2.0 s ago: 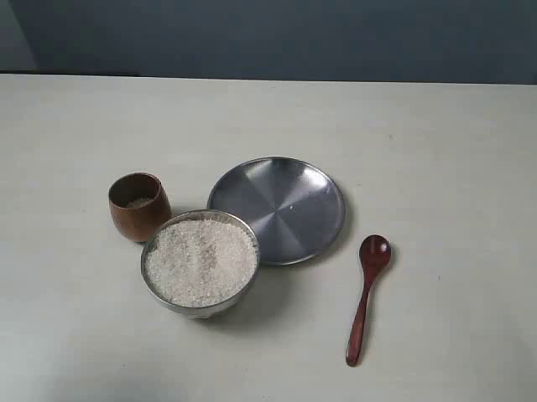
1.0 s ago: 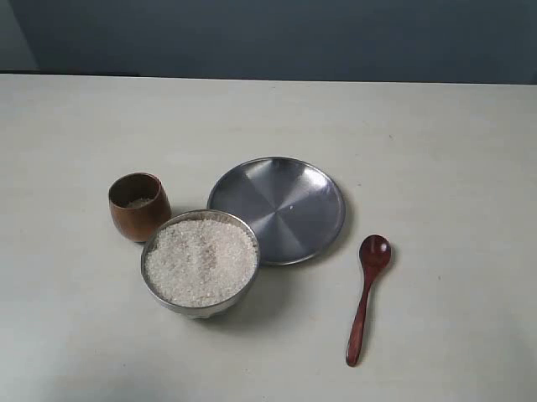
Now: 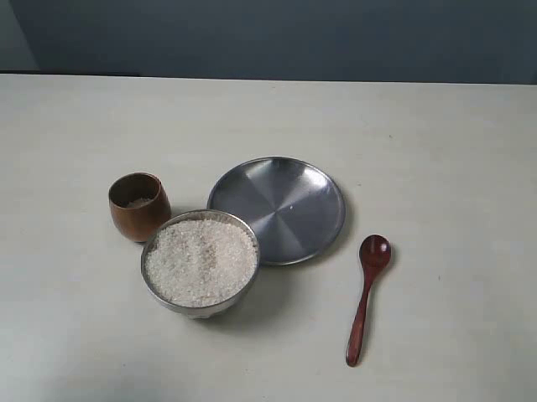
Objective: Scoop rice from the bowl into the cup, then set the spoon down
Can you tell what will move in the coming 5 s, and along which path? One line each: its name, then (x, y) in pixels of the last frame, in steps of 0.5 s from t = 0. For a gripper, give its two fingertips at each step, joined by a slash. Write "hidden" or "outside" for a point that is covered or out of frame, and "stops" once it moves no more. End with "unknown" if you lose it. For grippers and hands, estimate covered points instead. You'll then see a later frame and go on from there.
robot's right gripper: outside outside outside outside outside outside (532, 212)/(533, 212) (455, 241)/(455, 241) (376, 284)/(376, 284) (350, 300)/(350, 300) (342, 303)/(373, 311)

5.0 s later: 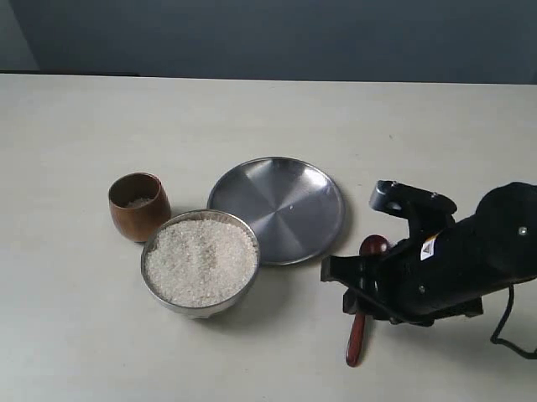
dark red wooden spoon: (367, 294) (367, 294) (393, 303) (410, 302) (417, 296) (417, 298) (403, 302) (412, 293) (421, 289) (417, 275) (406, 291)
robot's right gripper: (342, 303)/(373, 311) (343, 318)/(374, 326) (375, 336)/(390, 337) (427, 353)/(462, 348) (436, 344)/(444, 343) (445, 349)/(452, 346) (428, 350)/(459, 338) (437, 337)/(460, 320) (456, 342)/(462, 338) (446, 322)/(453, 318) (439, 328)/(466, 311)

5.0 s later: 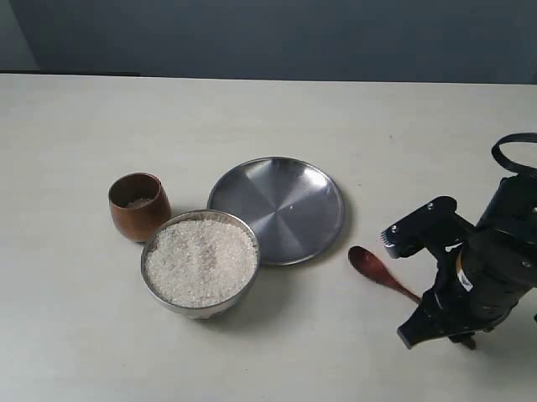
dark red wooden spoon: (406, 291) (406, 291) (406, 291) (408, 292) (417, 295) (378, 269) (326, 236) (275, 203) (254, 232) (247, 249) hidden
robot's right gripper: (439, 328)/(466, 311) (429, 324)/(449, 312) (436, 328)/(454, 316) (438, 335)/(454, 322) (444, 340)/(454, 333) (434, 286)/(444, 278) (367, 243)/(376, 231) (310, 237)/(318, 223) (284, 257)/(287, 241) (282, 278)/(287, 262) (318, 264)/(322, 248)

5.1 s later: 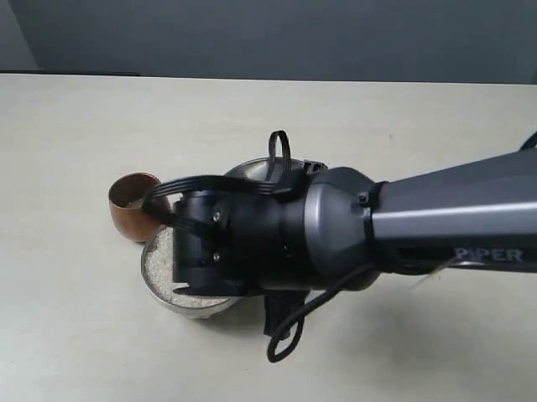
dark red wooden spoon: hidden (326, 219) (400, 287) (389, 276) (397, 297) (396, 294) (394, 290) (394, 290) (399, 292) (394, 265) (303, 232)
robot's right gripper: (317, 263)/(320, 247) (346, 267)/(359, 256) (422, 339)/(435, 331) (406, 325)/(420, 318) (411, 346)/(429, 337) (401, 332)/(426, 324) (409, 344)/(434, 340) (414, 335)/(439, 330) (412, 343)/(433, 338) (415, 324)/(430, 318) (333, 250)/(345, 237)

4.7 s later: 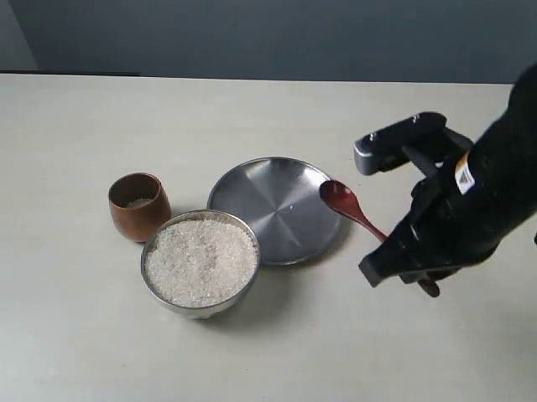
dark red wooden spoon: (373, 232) (256, 232) hidden hidden (258, 250) (253, 261) (231, 261) (217, 258) (235, 262) (243, 272) (242, 276)
robot's right gripper: (399, 279)/(414, 271) (288, 263)/(298, 249) (268, 263)/(274, 246) (303, 263)/(311, 247) (313, 259)/(319, 242) (300, 286)/(303, 269) (288, 287)/(292, 269) (267, 280)/(271, 262) (292, 277)/(295, 259) (292, 298)/(295, 280) (288, 306)/(292, 287)

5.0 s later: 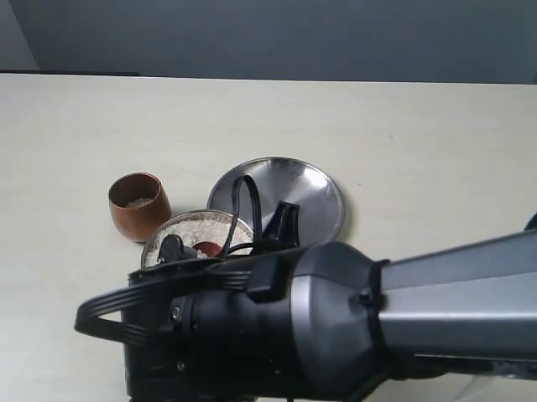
dark red wooden spoon: (242, 276) (243, 273) hidden hidden hidden (175, 202) (170, 202) (170, 203) hidden hidden hidden
robot's right gripper: (288, 306)/(292, 287) (287, 312)/(294, 294) (284, 297)/(292, 280) (266, 298)/(278, 283) (211, 259)/(226, 248) (190, 229)/(204, 218) (200, 223)/(211, 210) (210, 229)/(220, 216) (205, 219)/(213, 205) (202, 223)/(208, 209) (201, 221)/(207, 207)

